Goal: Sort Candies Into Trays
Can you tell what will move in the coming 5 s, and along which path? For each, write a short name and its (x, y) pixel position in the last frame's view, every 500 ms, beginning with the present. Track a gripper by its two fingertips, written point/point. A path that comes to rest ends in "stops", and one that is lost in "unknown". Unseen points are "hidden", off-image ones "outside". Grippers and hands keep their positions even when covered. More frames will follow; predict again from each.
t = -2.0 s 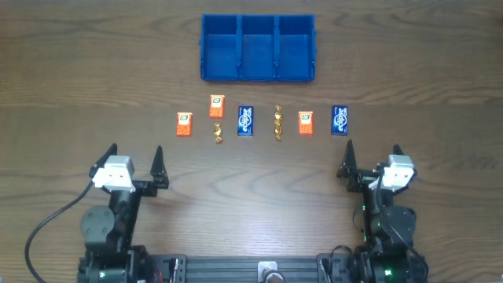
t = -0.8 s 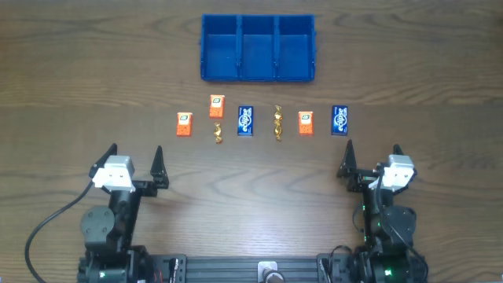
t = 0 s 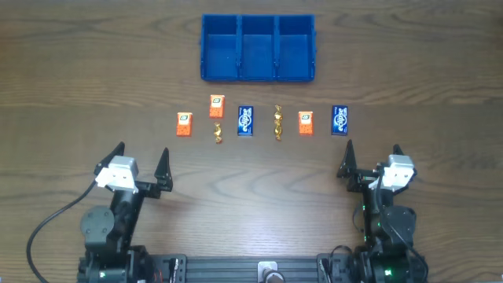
orange Tic Tac box: (184, 124) (184, 124) (184, 124) (184, 124) (184, 124) (184, 124) (184, 124) (185, 122) hidden hidden (220, 63)
robot's left gripper: (124, 142)/(166, 149) (109, 112)/(153, 109) (153, 112)/(192, 112) (168, 122)/(202, 125) (166, 120)/(200, 123) (172, 122)/(198, 123) (181, 122)/(192, 123) (182, 104)/(194, 104) (213, 20)/(226, 22) (210, 34)/(222, 35) (212, 43)/(224, 44)

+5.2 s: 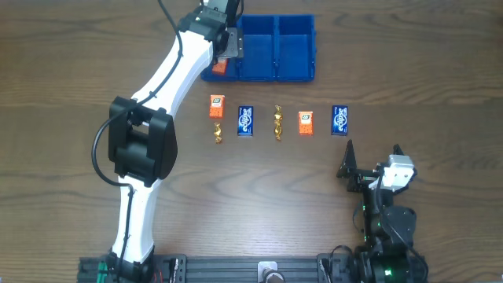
orange Tic Tac box: (217, 106) (217, 106) (217, 106) (217, 106) (217, 106) (217, 106) (217, 106) (220, 92) (222, 79) (223, 62) hidden
robot's left gripper: (203, 43)/(234, 44) (204, 45)/(238, 45) (203, 72)/(241, 74) (201, 111)/(235, 110) (201, 103)/(235, 104) (198, 104)/(231, 105) (200, 106)/(230, 107) (212, 105)/(221, 105) (218, 73)/(229, 74) (200, 27)/(216, 27) (195, 41)/(229, 42)

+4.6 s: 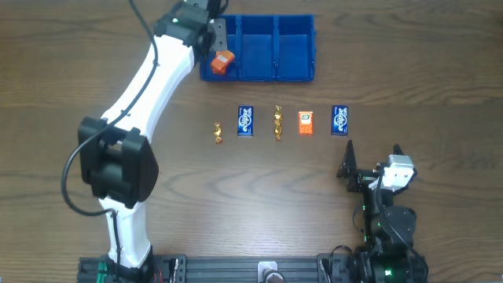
robot's left gripper: (201, 33)/(217, 33) (200, 40)/(238, 43) (282, 80)/(320, 90) (290, 110)/(323, 118) (294, 113)/(326, 116) (292, 113)/(323, 115) (294, 116)/(320, 118) (296, 117)/(320, 118) (293, 117)/(317, 118) (296, 118)/(317, 119) (299, 118)/(313, 119)

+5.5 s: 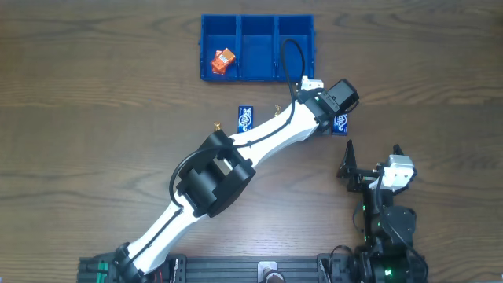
robot's left gripper: (300, 118)/(311, 119) (276, 63)/(289, 64) (195, 34)/(209, 34) (208, 37)/(221, 38) (213, 43)/(225, 44) (202, 39)/(237, 42) (174, 11)/(217, 14) (65, 34)/(124, 26) (59, 131)/(113, 121) (91, 151)/(137, 146) (107, 154)/(148, 149)

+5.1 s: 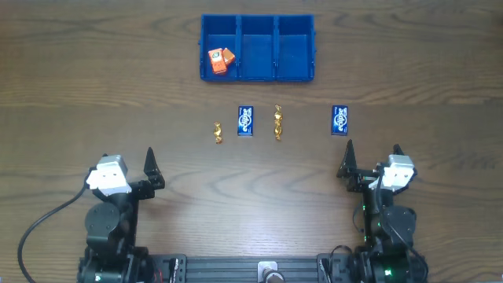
robot's left gripper: (108, 153)/(150, 148) (130, 141)/(172, 152) stops
robot's right gripper: (352, 141)/(394, 145) (352, 141)/(394, 145) (352, 141)/(394, 145) (352, 141)/(394, 145) (359, 136)/(403, 141) (386, 122)/(444, 127) (346, 89)/(390, 91) (323, 115)/(359, 118) (320, 122)/(354, 124) (324, 121)/(356, 124) (336, 122)/(345, 123)

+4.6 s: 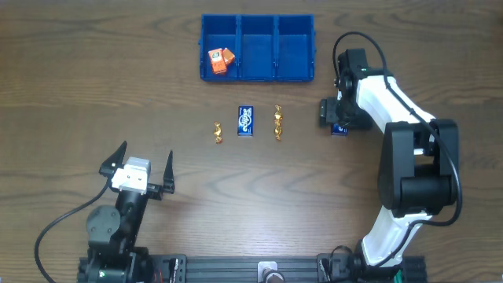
blue Eclipse gum pack: (340, 120) (339, 117) (311, 76) (270, 16) hidden hidden hidden hidden hidden (264, 52) (264, 52)
robot's right gripper: (326, 122)/(354, 124) (336, 122)/(345, 123) (322, 67)/(334, 67) (252, 22)/(265, 20) (249, 45)/(260, 44) (252, 49)/(263, 48) (253, 47)/(266, 47) (238, 33)/(276, 34) (231, 100)/(267, 99) (231, 119)/(265, 119) (231, 122)/(260, 122)

